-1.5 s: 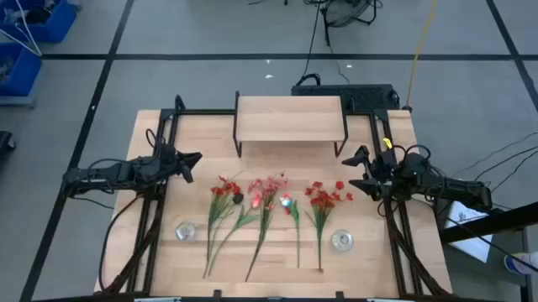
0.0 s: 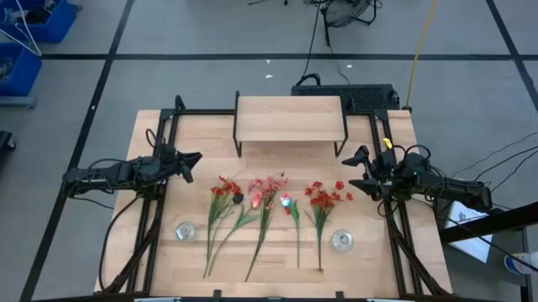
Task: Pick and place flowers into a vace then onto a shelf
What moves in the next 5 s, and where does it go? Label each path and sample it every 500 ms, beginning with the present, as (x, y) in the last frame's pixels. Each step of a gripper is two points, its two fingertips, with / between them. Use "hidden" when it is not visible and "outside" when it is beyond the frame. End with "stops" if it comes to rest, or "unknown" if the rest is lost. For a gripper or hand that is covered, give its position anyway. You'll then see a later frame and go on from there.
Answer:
robot's right gripper: (345, 183)/(339, 165) (347, 177)/(340, 162) (372, 136)/(356, 136) (336, 148)/(328, 147) (283, 183)/(283, 183) (268, 227)/(279, 226) (282, 263)/(296, 263) (299, 260)/(314, 260) (305, 254)/(317, 253) stops

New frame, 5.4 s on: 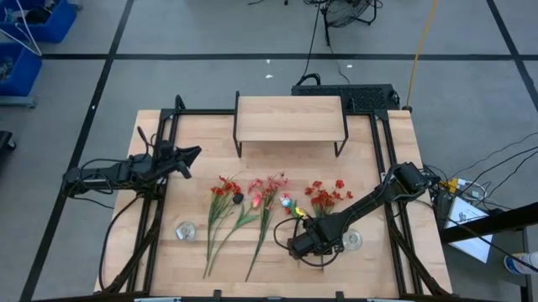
red flower bunch: (324, 211) (324, 211) (324, 211) (324, 211) (308, 208) (298, 206) (277, 202) stops
clear glass vase: (352, 240) (352, 240) (354, 239) (355, 239) (365, 239) (373, 245) stops
robot's left gripper: (199, 146)/(201, 148) (199, 145)/(200, 147) (199, 145)/(200, 147) (199, 145)/(200, 147) (193, 135)/(194, 137) (185, 127)/(185, 129) (173, 120)/(172, 120) (215, 152)/(214, 150) (226, 157)/(225, 156) stops
robot's right gripper: (306, 254)/(317, 253) (309, 252)/(320, 252) (315, 249)/(326, 249) (320, 249)/(324, 249) (306, 245)/(306, 245) (299, 239)/(299, 239) (286, 242)/(286, 242) (283, 216)/(283, 216) (274, 230)/(279, 228) (272, 236)/(281, 233) (271, 226)/(278, 224)

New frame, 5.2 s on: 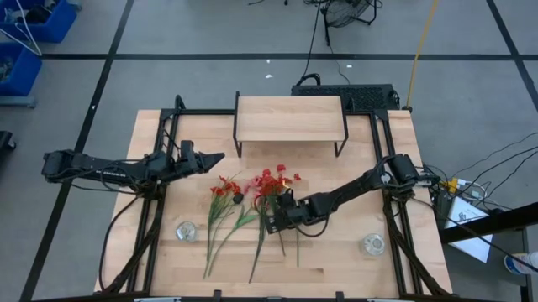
red flower bunch: (274, 200) (274, 195) (301, 187) (324, 189) (348, 192) (360, 198) (366, 204) (366, 205) (363, 202) (354, 199) (336, 199)
robot's left gripper: (225, 155)/(225, 154) (226, 154)/(225, 154) (227, 153)/(227, 152) (228, 151)/(227, 149) (243, 163)/(243, 161) (275, 172)/(276, 170) (307, 188)/(308, 187) (332, 201)/(333, 201) (338, 207)/(340, 210) stops
robot's right gripper: (273, 225)/(276, 224) (273, 222)/(274, 222) (297, 205)/(298, 205) (317, 206)/(318, 205) (342, 209)/(343, 209) (353, 218)/(353, 218) (362, 227)/(362, 227) (360, 227)/(360, 227) (353, 223)/(353, 222) (342, 217)/(342, 217) (327, 217)/(327, 217)

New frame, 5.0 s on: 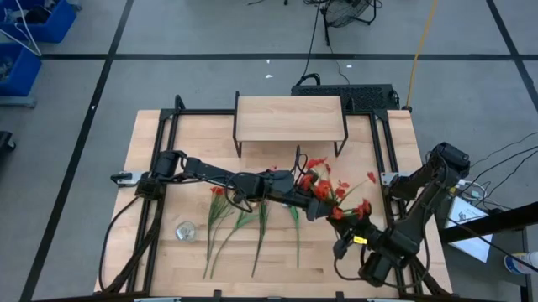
red flower bunch: (336, 199) (331, 188) (333, 180) (334, 180) (341, 181) (349, 188) (362, 204) stops
robot's left gripper: (339, 204)/(342, 211) (341, 199)/(341, 199) (344, 187)/(344, 187) (346, 190)/(346, 190) (350, 193)/(350, 194) (364, 200)/(364, 201) (371, 219)/(371, 220) stops
robot's right gripper: (327, 217)/(327, 217) (330, 213)/(330, 212) (342, 216)/(344, 211) (355, 201)/(355, 199) (356, 186)/(356, 184) (357, 182)/(357, 180) (356, 183)/(356, 181) (352, 187)/(352, 186) (351, 188)/(351, 187) (349, 197)/(348, 196) (352, 199)/(352, 199)

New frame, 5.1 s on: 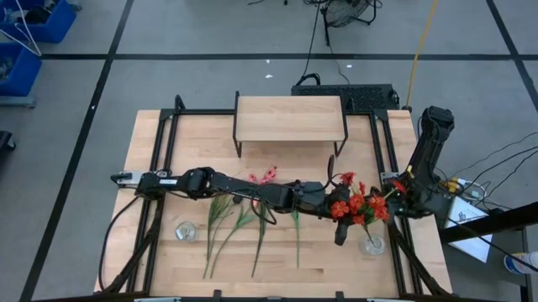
red flower bunch: (364, 207) (364, 206) (364, 206) (364, 202) (364, 200) (364, 199) (364, 200) (364, 200) (360, 206) (355, 212) (352, 215)
robot's left gripper: (373, 217)/(374, 218) (374, 216)/(374, 218) (374, 215)/(374, 217) (374, 210)/(374, 212) (374, 209)/(374, 211) (374, 206)/(374, 207) (373, 211)/(373, 213) (372, 210)/(372, 211) (364, 220)/(364, 220) (353, 226)/(353, 227) (351, 227)/(351, 228)
robot's right gripper: (353, 199)/(353, 199) (365, 202)/(365, 202) (372, 188)/(372, 188) (378, 176)/(378, 176) (376, 177)/(376, 177) (359, 186)/(359, 186) (356, 166)/(356, 166) (351, 157)/(351, 156) (335, 171)/(335, 170) (325, 183)/(325, 183) (341, 200)/(341, 200)

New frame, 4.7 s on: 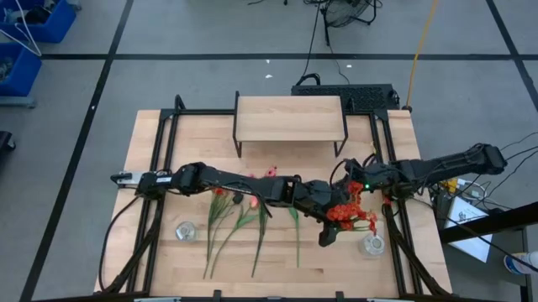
red flower bunch: (353, 214) (351, 216) (353, 215) (355, 214) (355, 213) (356, 212) (359, 203) stops
clear glass vase: (373, 245) (373, 245) (373, 245) (373, 245) (366, 244) (351, 237) stops
robot's left gripper: (353, 224)/(353, 225) (350, 227)/(349, 229) (350, 227)/(350, 227) (353, 224)/(353, 225) (355, 223)/(355, 223) (355, 220)/(355, 221) (366, 205)/(366, 206) stops
robot's right gripper: (328, 188)/(328, 188) (351, 212)/(352, 211) (376, 232)/(376, 232) (389, 243)/(389, 243) (380, 251)/(380, 251) (370, 248)/(370, 248) (376, 249)/(376, 249) (374, 248)/(374, 248) (372, 248)/(372, 248) stops

